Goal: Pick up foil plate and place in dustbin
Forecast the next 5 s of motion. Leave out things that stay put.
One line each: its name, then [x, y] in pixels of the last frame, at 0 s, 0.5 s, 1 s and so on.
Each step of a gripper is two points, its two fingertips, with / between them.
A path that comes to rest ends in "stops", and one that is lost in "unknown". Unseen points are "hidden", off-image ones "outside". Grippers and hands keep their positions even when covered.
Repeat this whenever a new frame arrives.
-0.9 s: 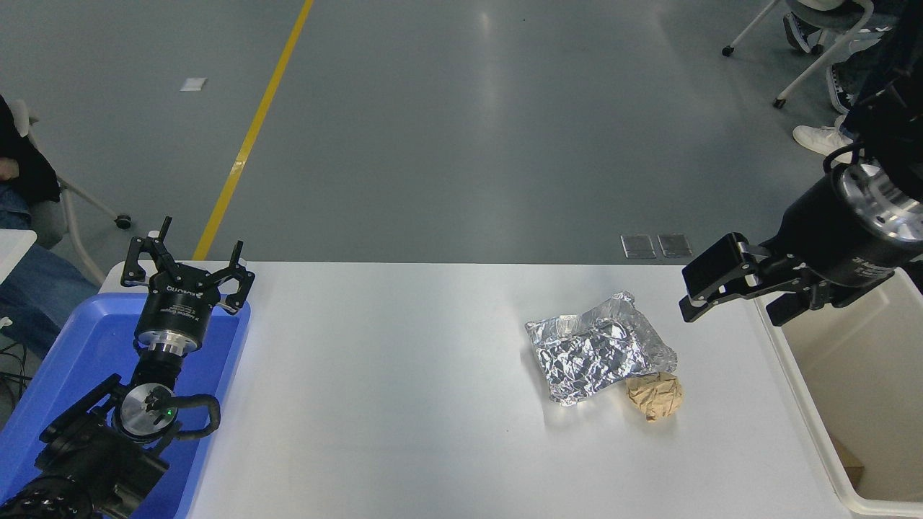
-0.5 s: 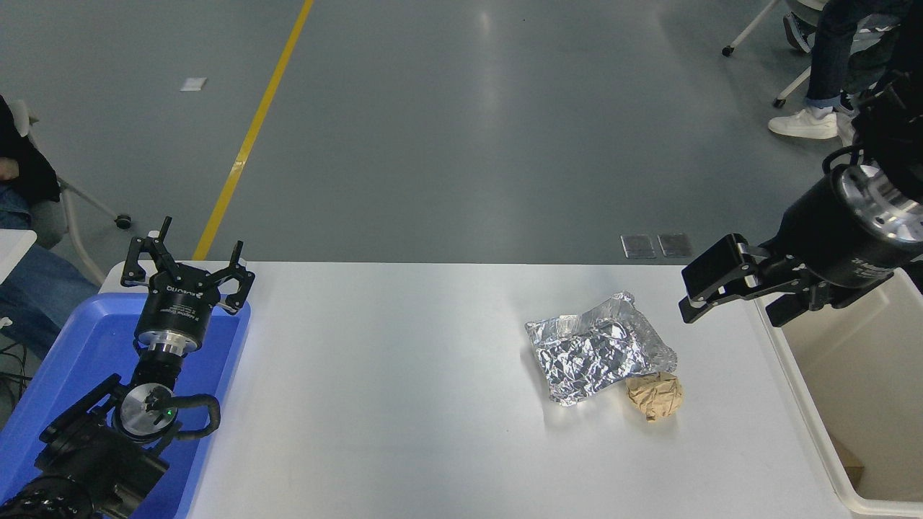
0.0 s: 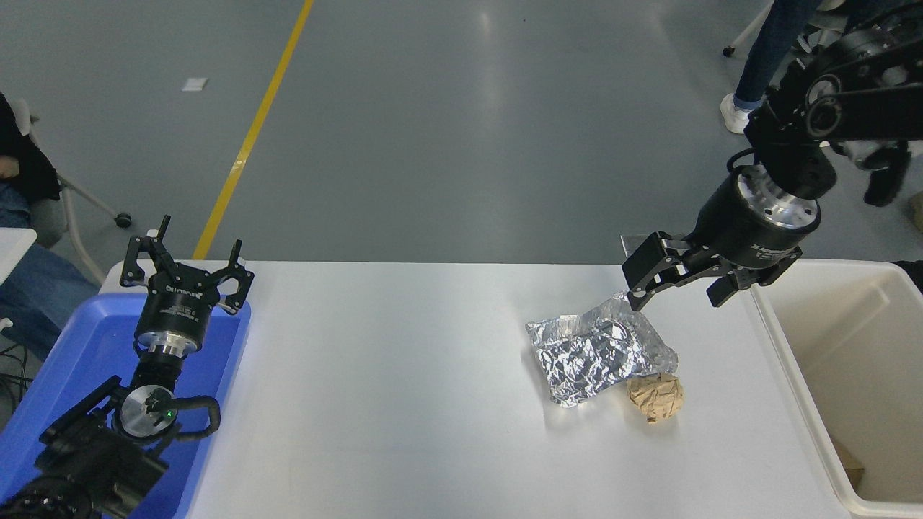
crumpled aluminium foil plate: [598, 349] [598, 349] [598, 349] [588, 331] [606, 283] [631, 229] [754, 210] [914, 249] [876, 327] hidden hidden
crumpled brown paper ball: [655, 395] [655, 395] [655, 395] [644, 400] [637, 404] stops
robot's right gripper: [642, 305]/[715, 301] [636, 297]/[694, 292] [641, 327]/[686, 325] [647, 346]/[647, 346] [669, 283]/[669, 283] [711, 220]/[711, 220] [863, 197]/[863, 197] outside outside [912, 393]/outside [831, 311]/[894, 343]

